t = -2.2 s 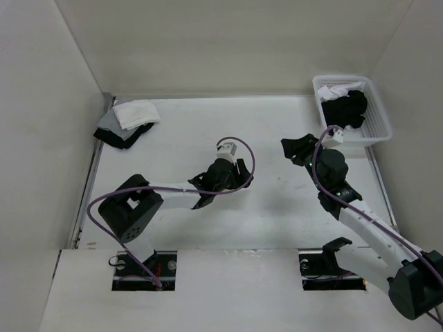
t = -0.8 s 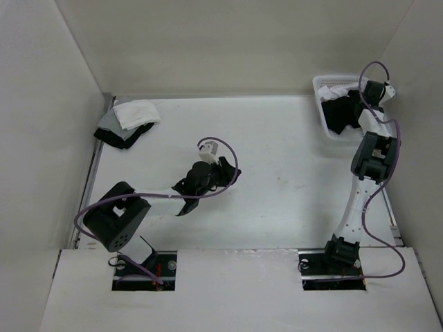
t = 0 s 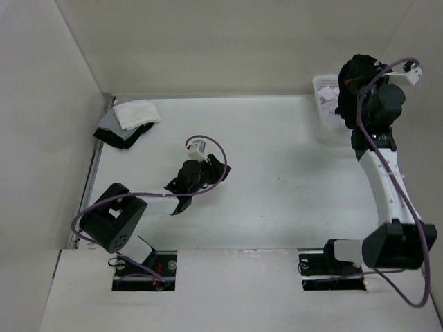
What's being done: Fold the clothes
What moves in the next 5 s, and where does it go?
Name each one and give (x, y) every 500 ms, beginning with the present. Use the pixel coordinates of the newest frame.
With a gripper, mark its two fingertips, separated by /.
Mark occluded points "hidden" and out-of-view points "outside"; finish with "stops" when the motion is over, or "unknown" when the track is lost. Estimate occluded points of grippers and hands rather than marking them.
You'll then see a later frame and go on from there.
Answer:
black tank top: (354, 90) (289, 140) (242, 209) (235, 220) (234, 219) (225, 199) (203, 159) (205, 165) (219, 156) stops
robot's left gripper: (223, 168)/(230, 167) (189, 150)/(195, 147) (174, 161)/(179, 157) (184, 184)/(195, 180) (191, 185)/(196, 183) (191, 164)/(193, 163) (156, 120)/(158, 120) (166, 99)/(169, 98) (188, 117)/(197, 114) (156, 159)/(160, 156) (151, 168)/(157, 162)
robot's right gripper: (354, 60)/(354, 60) (299, 95)/(299, 95) (233, 133)/(234, 134) (251, 167)/(251, 167) (257, 187)/(264, 188) (254, 167)/(254, 167) (260, 175)/(260, 175) (263, 158)/(263, 158) (269, 116)/(274, 119) (248, 181)/(248, 181) (243, 194)/(243, 194)

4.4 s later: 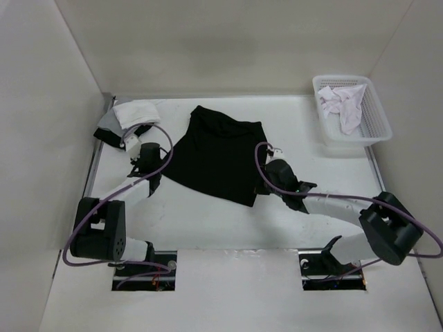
black tank top: (219, 156) (219, 156) (219, 156) (219, 157) (218, 158) (218, 158) (218, 158) (221, 156) (241, 148) (230, 152) (227, 97)
robot's left gripper: (152, 162)/(156, 159) (151, 167)/(157, 162) (154, 167)/(157, 165) (156, 173)/(157, 172) (158, 182)/(159, 180) (160, 180)/(162, 179) (160, 179)/(162, 178) (153, 147)/(154, 146) (69, 102)/(69, 101) (139, 92)/(140, 90) (118, 53)/(119, 52)
robot's right gripper: (249, 183)/(249, 183) (242, 194)/(242, 194) (240, 194)/(243, 194) (248, 197)/(255, 198) (255, 205)/(261, 206) (256, 202)/(257, 202) (254, 203)/(254, 203) (282, 161)/(282, 161) (375, 86)/(375, 86) (294, 66)/(294, 66) (312, 20)/(312, 20)

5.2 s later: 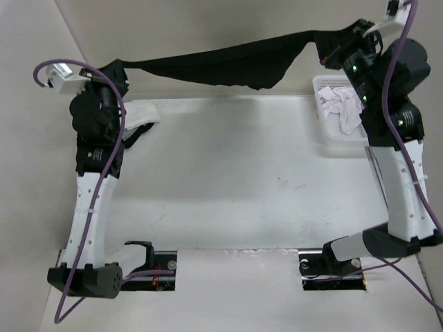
black tank top: (227, 64) (224, 149) (218, 178) (222, 153) (224, 144) (226, 139) (226, 139) (226, 139) (226, 139) (226, 151) (221, 177)
robot's left gripper: (117, 61)/(119, 59) (152, 170)/(153, 169) (146, 185)/(147, 183) (168, 117)/(170, 116) (170, 116)/(175, 111) (164, 167)/(170, 158) (171, 162)/(174, 156) (174, 159)/(175, 157) (174, 158)/(174, 157) (170, 157)/(171, 156) (135, 136)/(135, 135)
robot's right gripper: (316, 31)/(316, 31) (282, 180)/(282, 180) (268, 215)/(268, 215) (277, 128)/(277, 128) (273, 110)/(278, 114) (270, 156)/(270, 156) (271, 168)/(276, 170) (270, 170)/(276, 174) (270, 167)/(271, 167) (275, 160)/(275, 160) (296, 148)/(296, 148)

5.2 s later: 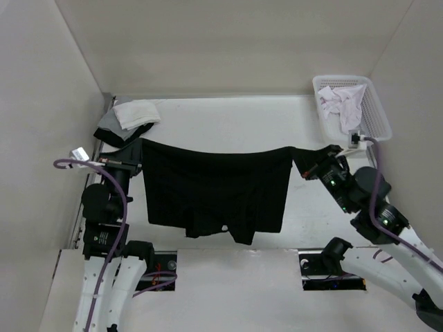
black tank top: (217, 190) (222, 178) (224, 166) (225, 170) (228, 173) (228, 174) (234, 174) (231, 173) (218, 178) stops
robot's left gripper: (139, 139)/(140, 137) (165, 149)/(166, 147) (165, 148)/(166, 147) (165, 166)/(166, 165) (163, 185)/(165, 181) (177, 173)/(180, 171) (188, 168)/(191, 166) (188, 164)/(191, 161) (169, 161)/(171, 159) (199, 174)/(202, 171) (202, 182)/(205, 180)
robot's right gripper: (290, 147)/(290, 147) (273, 143)/(273, 143) (277, 145)/(277, 145) (282, 167)/(282, 167) (285, 178)/(290, 182) (276, 173)/(280, 177) (284, 167)/(284, 167) (248, 148)/(248, 148) (196, 179)/(202, 177) (222, 162)/(222, 162) (231, 160)/(231, 160)

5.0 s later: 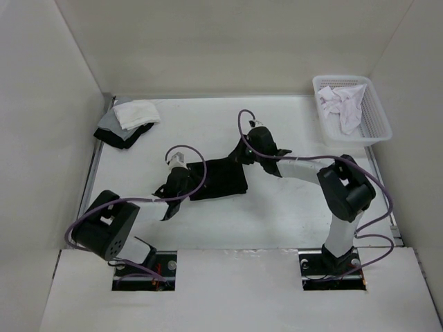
robot's left gripper: (206, 181)/(209, 180) (197, 182)/(200, 179) (194, 181)/(198, 179) (196, 182)/(199, 181) (190, 177)/(191, 176) (190, 191)/(192, 189) (203, 171)/(206, 170) (199, 164)/(202, 162) (193, 155)/(198, 152) (172, 171)/(181, 165) (161, 180)/(170, 173)
robot's right gripper: (229, 157)/(229, 157) (234, 166)/(234, 166) (238, 162)/(242, 164) (240, 170)/(241, 170) (243, 169)/(243, 169) (242, 166)/(245, 167) (230, 172)/(230, 172) (233, 190)/(233, 190) (233, 180)/(238, 181) (270, 150)/(273, 151) (273, 159)/(281, 162)

